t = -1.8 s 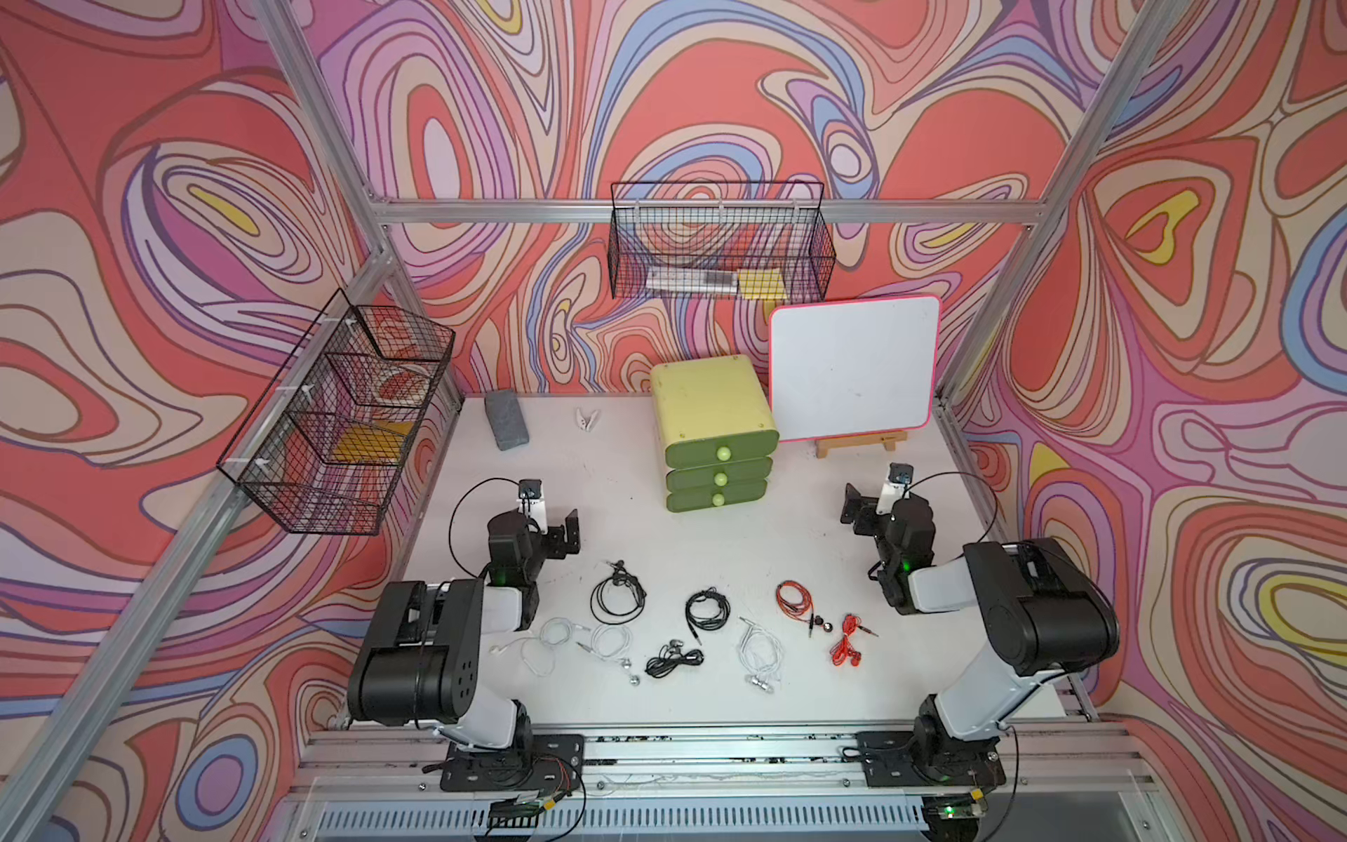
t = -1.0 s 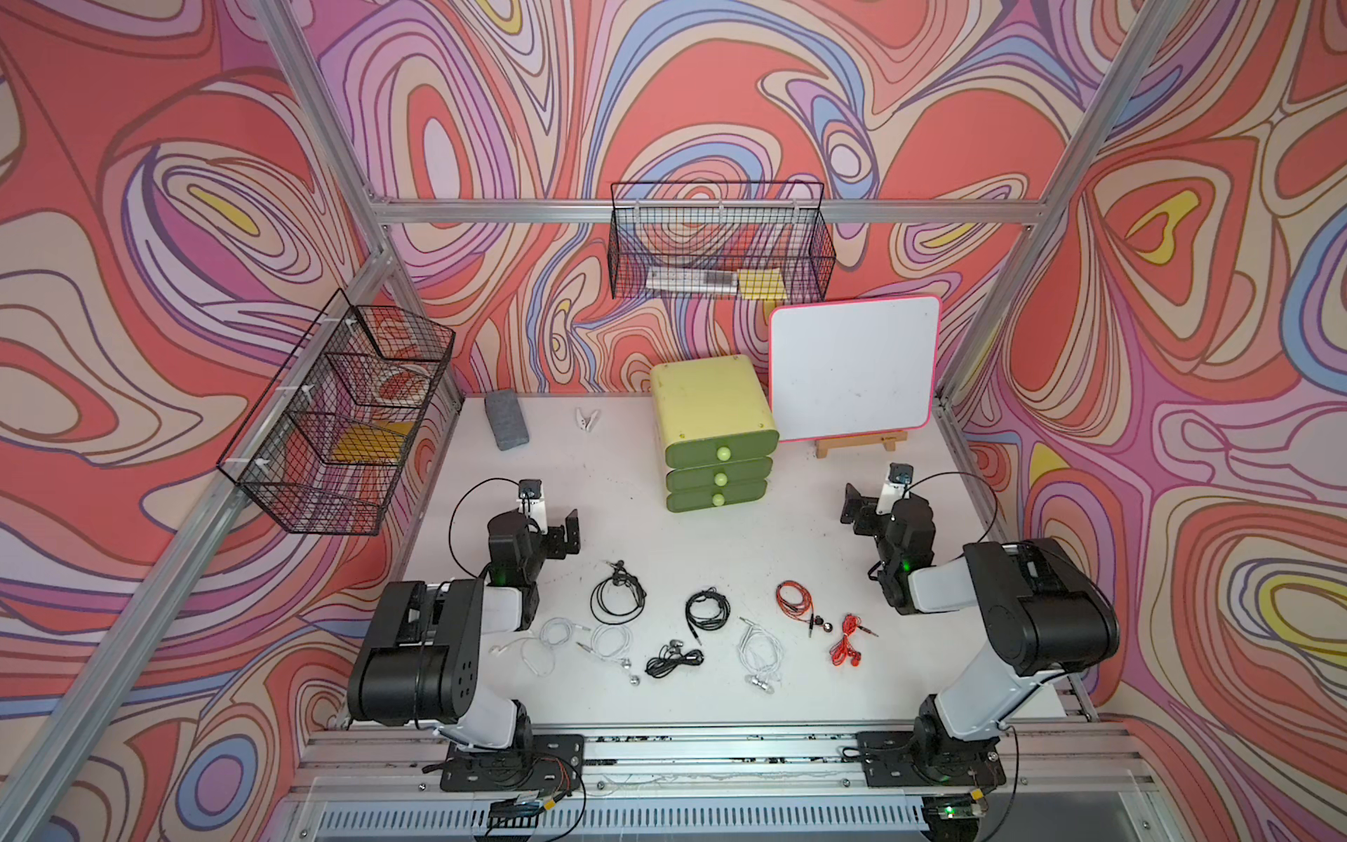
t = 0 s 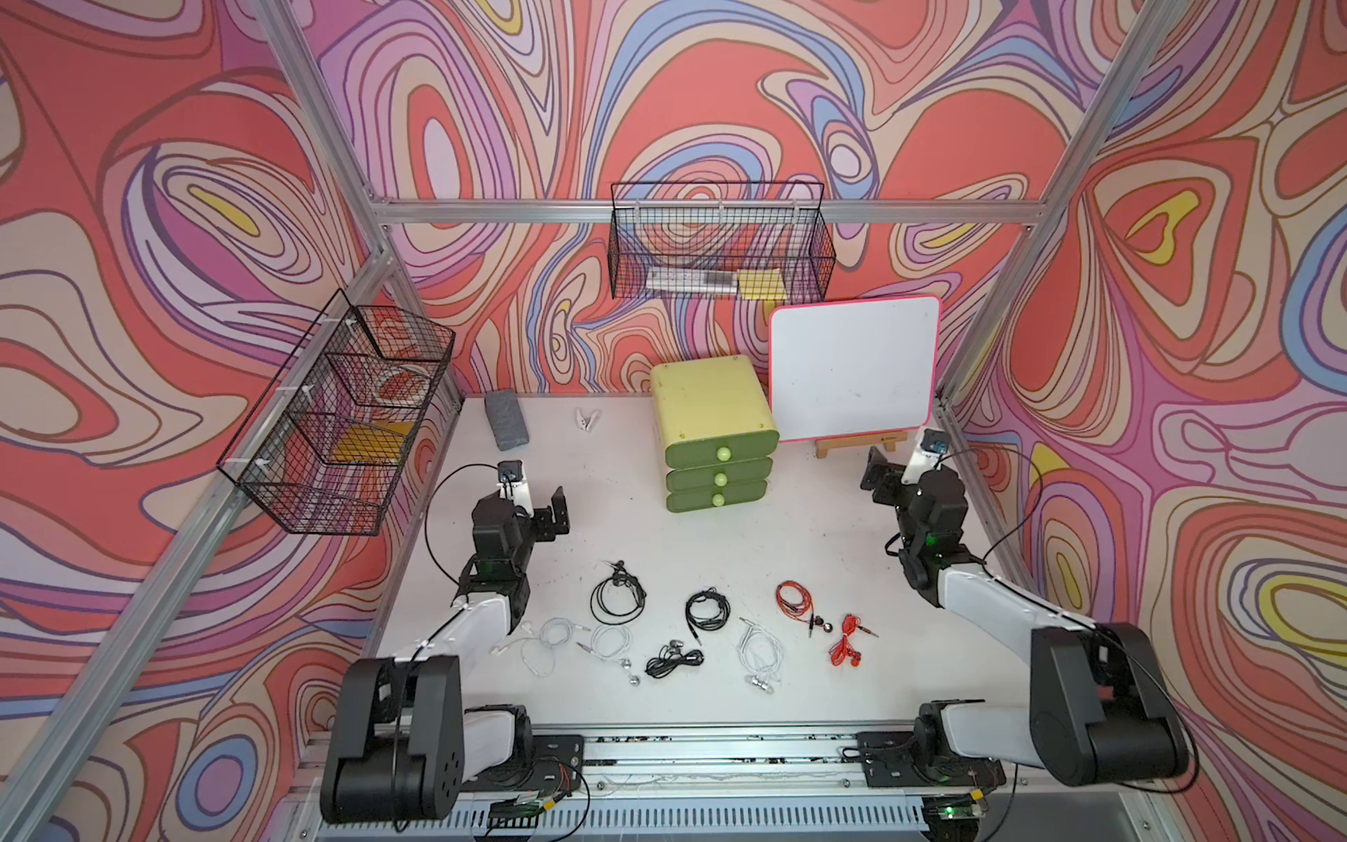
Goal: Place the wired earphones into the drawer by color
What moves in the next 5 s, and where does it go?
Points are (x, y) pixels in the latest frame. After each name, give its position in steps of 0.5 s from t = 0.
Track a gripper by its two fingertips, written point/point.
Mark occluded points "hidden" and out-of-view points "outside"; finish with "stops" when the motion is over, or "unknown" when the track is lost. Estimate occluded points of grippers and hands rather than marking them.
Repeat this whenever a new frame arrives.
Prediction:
robot's left gripper: (510, 493)/(562, 491) (519, 491)/(565, 478) (572, 512)/(606, 498) (579, 521)/(617, 513) stops
robot's right gripper: (873, 452)/(924, 461) (854, 441)/(901, 448) (782, 463)/(822, 464) (727, 463)/(765, 464) (717, 452)/(745, 454) (716, 454)/(738, 455) (711, 450)/(731, 450) stops

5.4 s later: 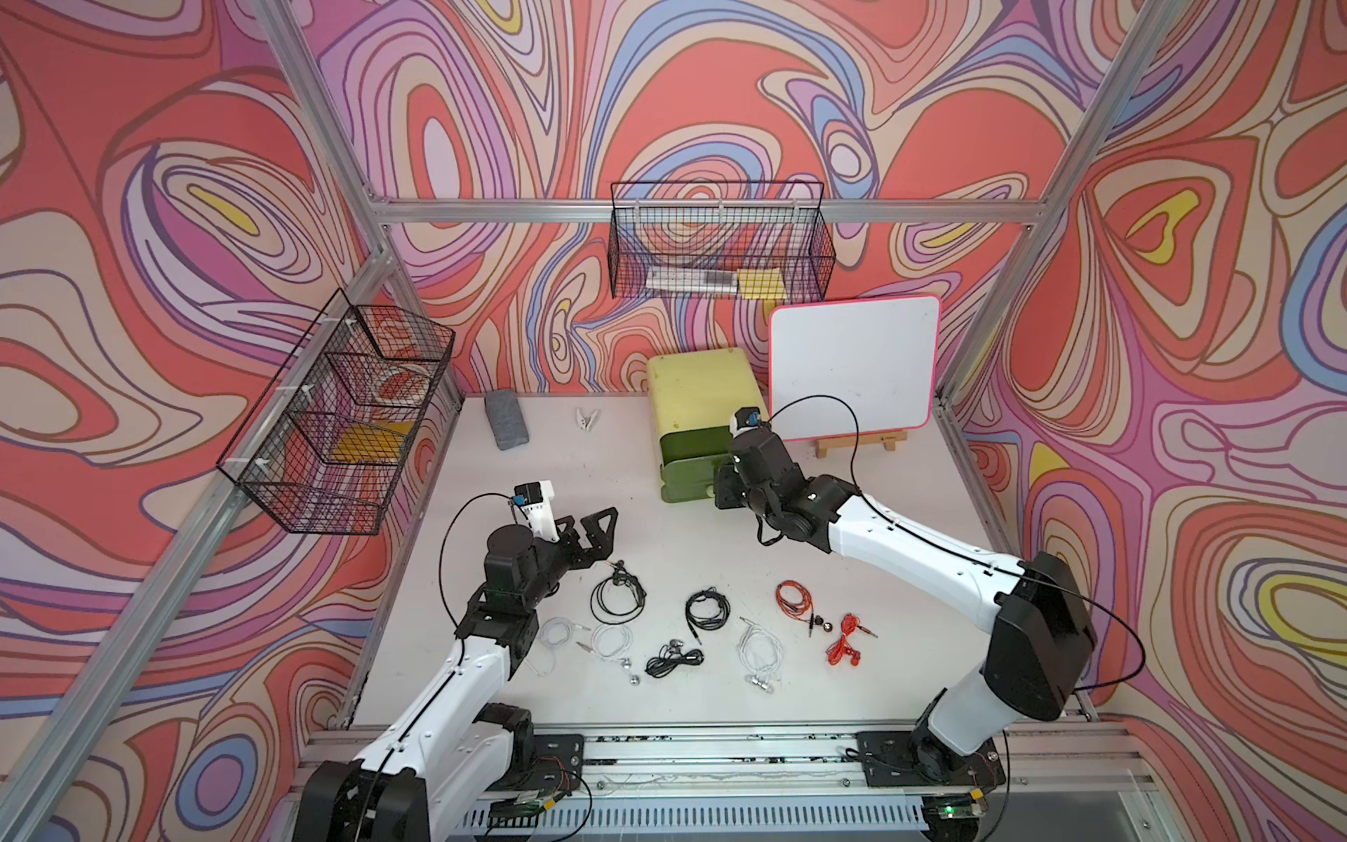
green drawer with round knob: (714, 438) (718, 455) stops
black earphones in a large coil: (617, 596) (617, 596) (617, 596) (617, 596) (617, 596) (617, 596) (620, 595) (625, 593) (621, 582) (613, 538) (639, 494)
robot's left gripper: (577, 519)/(615, 512) (576, 519)/(615, 513) (575, 521)/(614, 514) (579, 535)/(621, 522) (606, 575)/(649, 564) (624, 592)/(657, 583) (638, 587)/(655, 583) (647, 584)/(647, 584) (639, 569)/(640, 569) (624, 525)/(625, 525) (638, 481)/(639, 481)
robot's right gripper: (717, 471)/(729, 470) (724, 495)/(736, 494) (721, 506)/(749, 504) (747, 510)/(786, 507) (770, 525)/(812, 521) (776, 526)/(819, 522) (780, 526)/(823, 522) (782, 525)/(824, 522) (782, 525)/(824, 522) (786, 522)/(828, 519) (791, 519)/(833, 516)

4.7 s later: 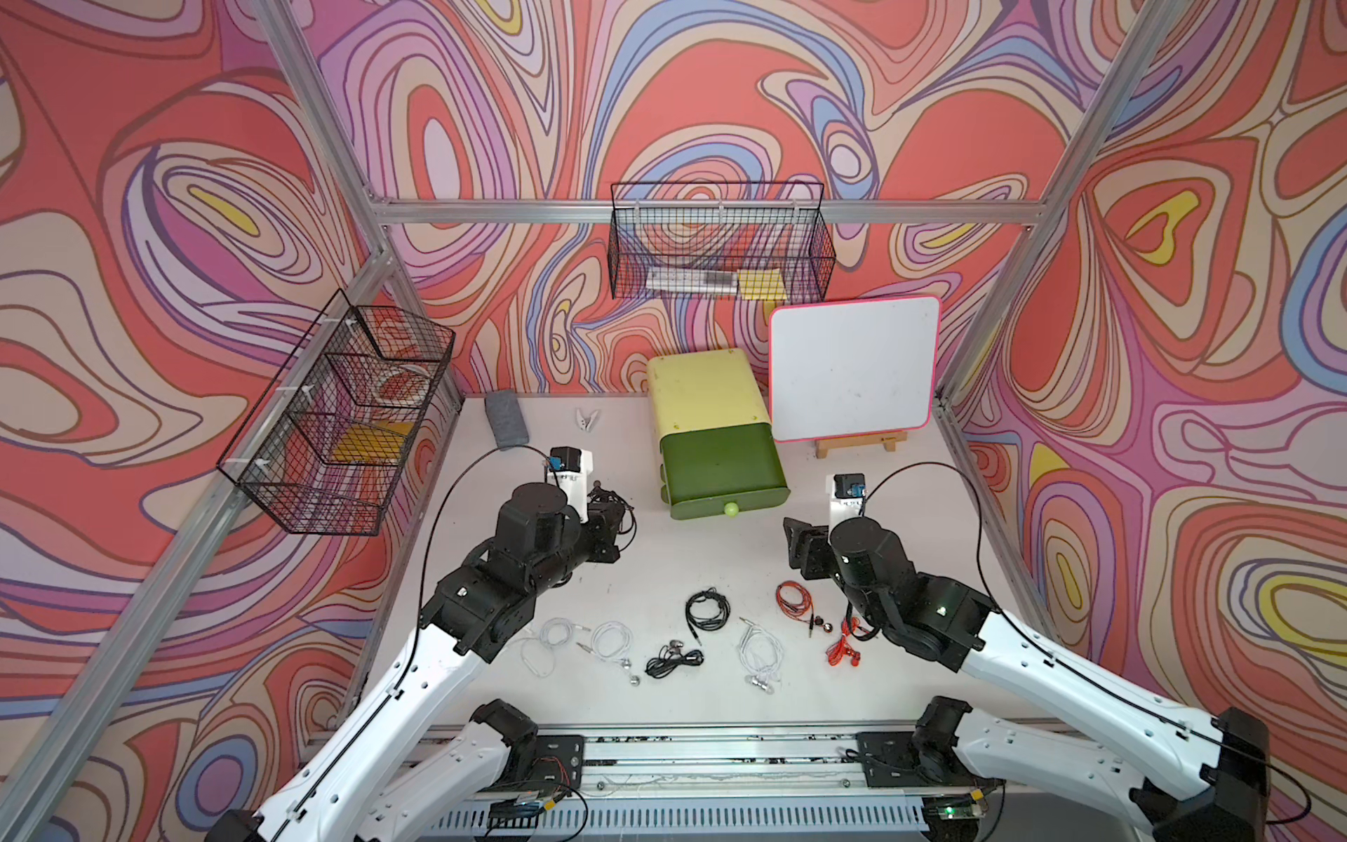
black earphones in a large coil: (610, 518) (654, 482) (691, 454) (703, 461) (716, 467) stops
robot's left gripper: (624, 509)/(624, 509) (656, 469)/(657, 469) (714, 438)/(715, 438) (730, 448)/(730, 448) (713, 441)/(736, 441) (624, 498)/(673, 506) (597, 566)/(646, 579) (602, 557)/(650, 574) stops
robot's right gripper: (787, 521)/(829, 518) (794, 517)/(836, 514) (804, 522)/(847, 519) (808, 523)/(851, 521) (790, 535)/(830, 529) (738, 577)/(773, 568) (727, 610)/(759, 604) (716, 609)/(744, 606) (714, 611)/(738, 608) (718, 609)/(726, 608) (721, 606)/(723, 606)

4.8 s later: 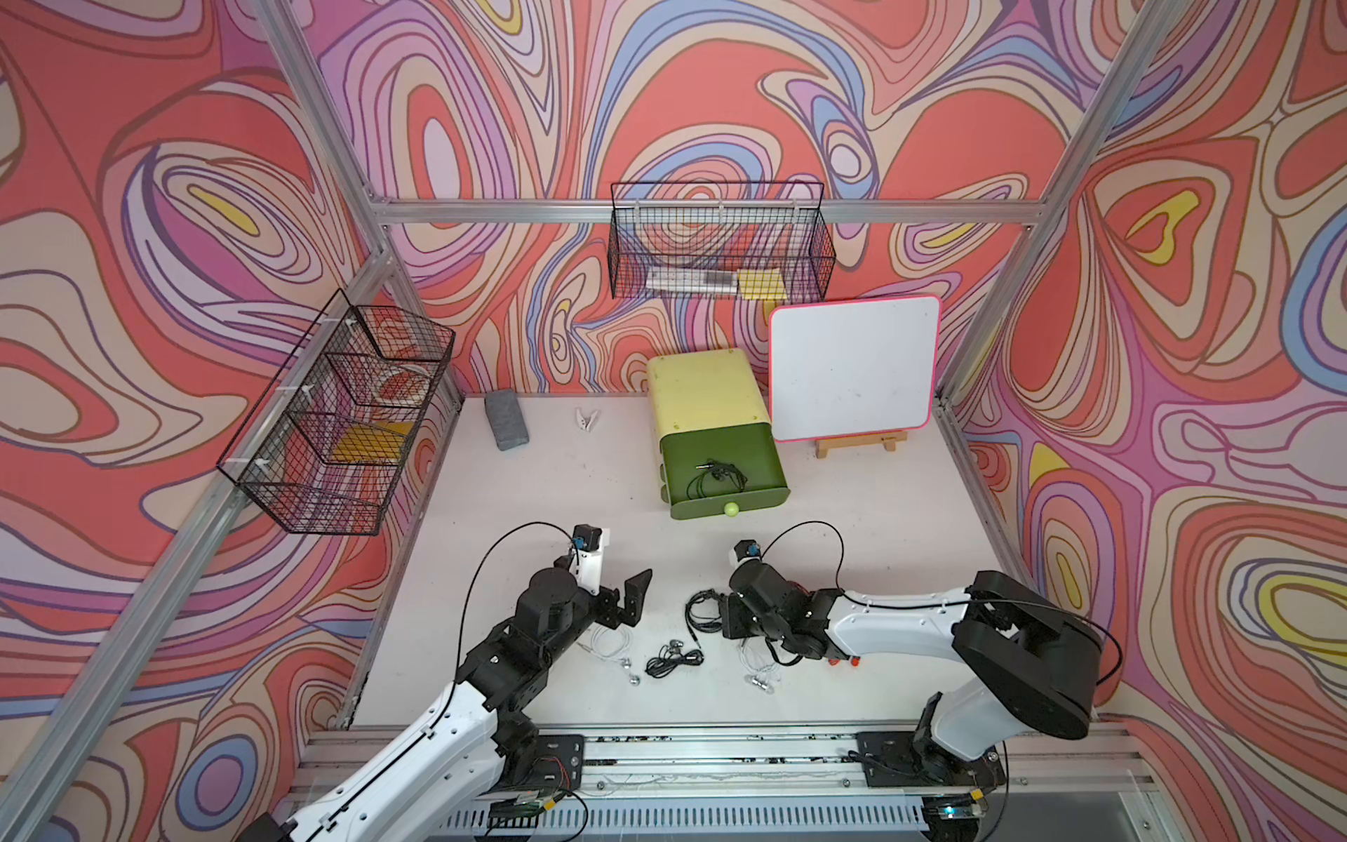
black earphones in a small coil: (707, 613) (712, 595) (716, 569) (720, 497) (721, 455) (716, 460) stops
robot's left gripper: (601, 555)/(650, 572) (601, 555)/(650, 572) (601, 554)/(649, 571) (601, 554)/(650, 572) (602, 555)/(650, 572) (610, 555)/(658, 567) (635, 592)/(679, 602) (647, 625)/(691, 642) (661, 639)/(695, 660) (659, 650)/(685, 671) (666, 661)/(680, 673)
robot's right gripper: (722, 610)/(724, 609) (719, 596)/(721, 596) (737, 572)/(739, 572) (738, 495)/(740, 495) (739, 447)/(741, 447) (729, 452)/(732, 452) (732, 451)/(764, 447) (771, 484)/(822, 475) (773, 504)/(822, 494) (786, 506)/(836, 498) (786, 505)/(835, 497)

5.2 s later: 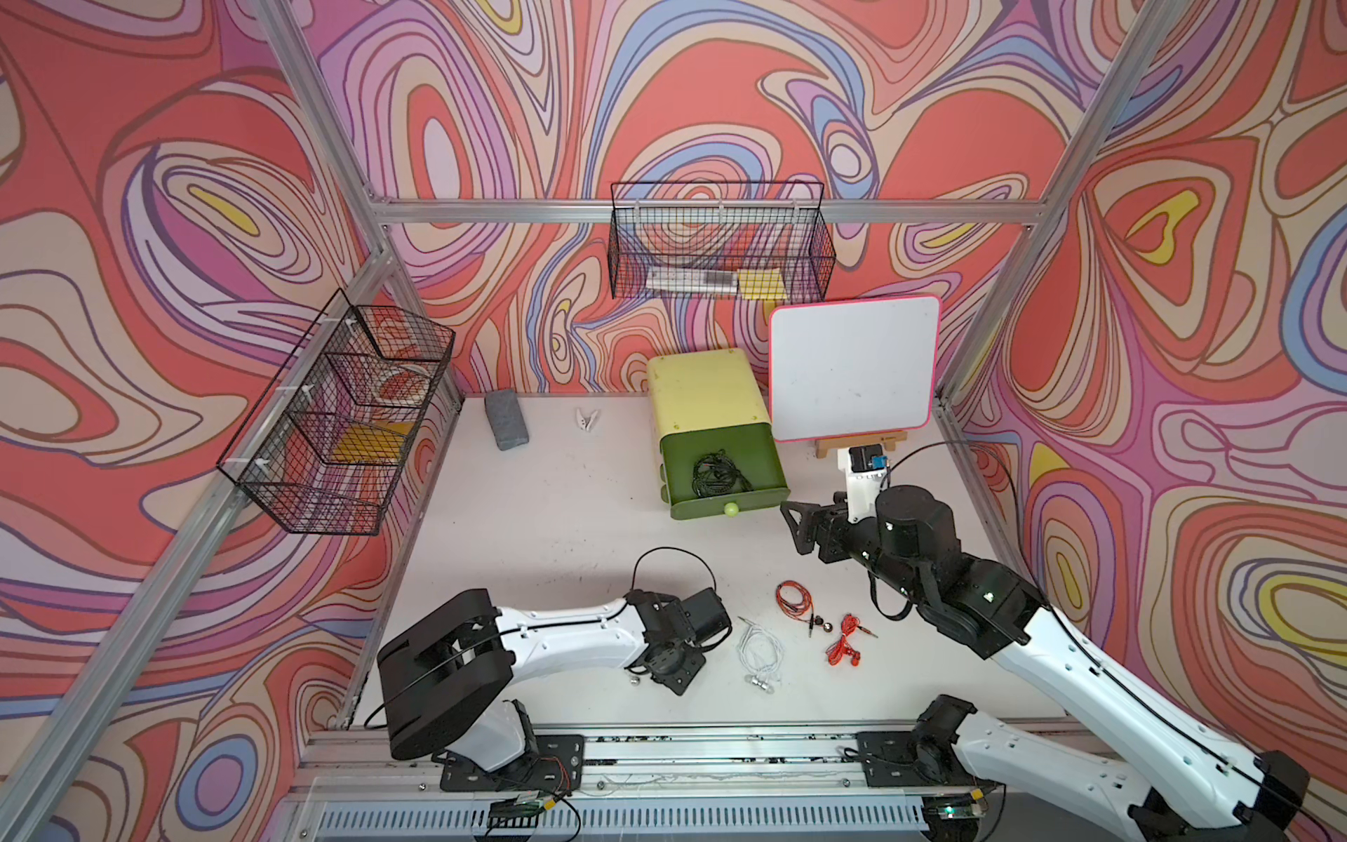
robot's left gripper: (673, 664)/(678, 669) (680, 659)/(681, 660) (692, 604)/(693, 605) (711, 522)/(713, 523) (727, 476)/(728, 477) (728, 469)/(729, 470) (714, 460)/(738, 471) (647, 494)/(699, 513) (612, 544)/(662, 563) stops
robot's right gripper: (785, 505)/(834, 496) (782, 513)/(831, 505) (780, 524)/(828, 517) (782, 528)/(829, 522) (783, 528)/(830, 522) (775, 529)/(821, 524) (750, 524)/(789, 524) (728, 521)/(761, 523) (713, 514)/(745, 517) (707, 506)/(736, 507) (706, 500)/(735, 501)

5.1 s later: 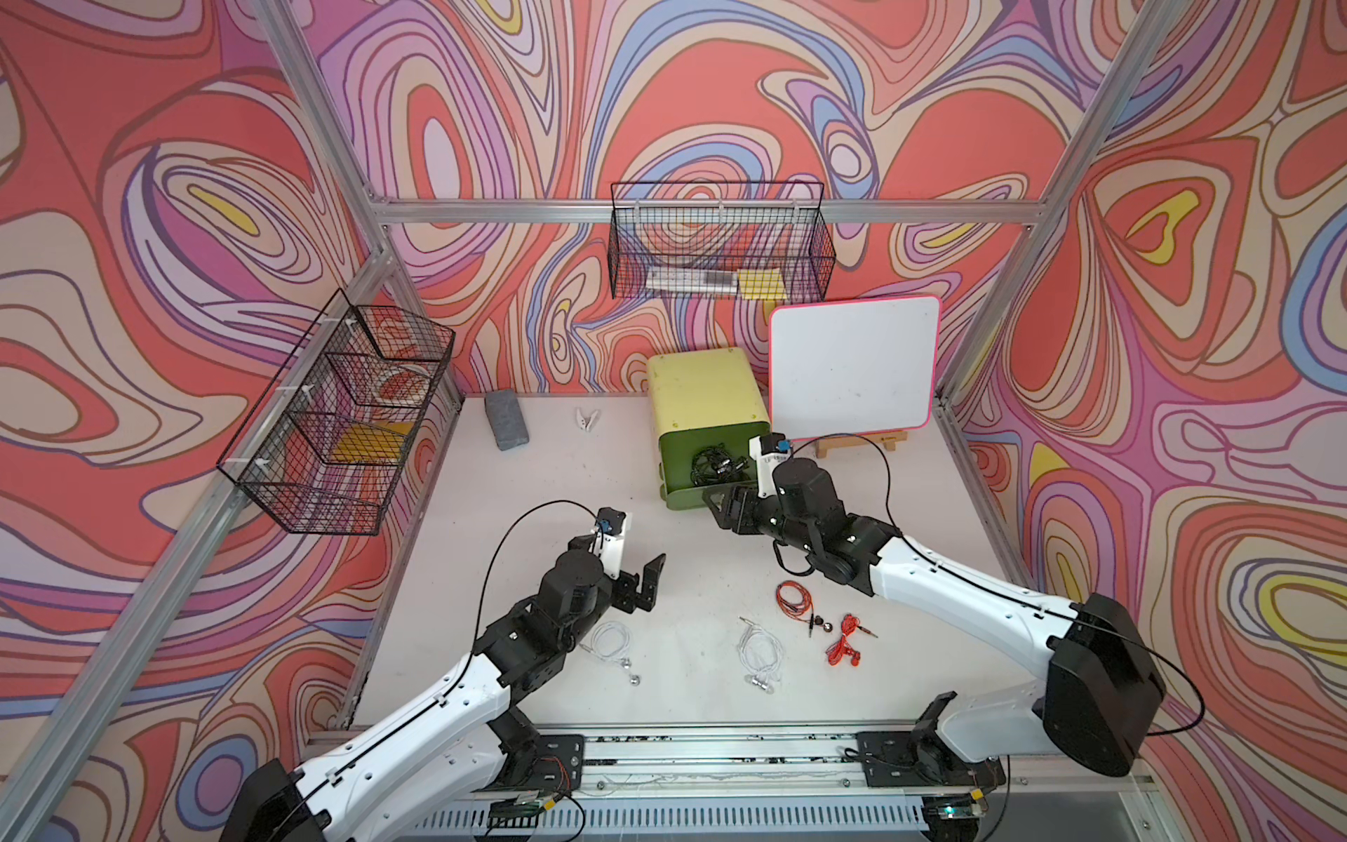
green drawer with round knob: (718, 459) (716, 448) (714, 437) (712, 428) (710, 420) stops
black earphones in a large coil: (718, 467) (718, 458) (716, 449) (714, 439) hidden hidden hidden hidden hidden hidden hidden
black earphones in a figure-eight bundle: (728, 467) (726, 458) (724, 448) (722, 439) hidden hidden hidden hidden hidden hidden hidden
robot's right gripper: (706, 494)/(735, 495) (704, 479)/(734, 479) (700, 467)/(731, 467) (698, 455)/(729, 455) (696, 441)/(726, 441) (692, 433)/(722, 434) (703, 454)/(733, 454) (704, 475)/(733, 477) (704, 481)/(724, 483) (707, 468)/(722, 470) (709, 466)/(719, 468)

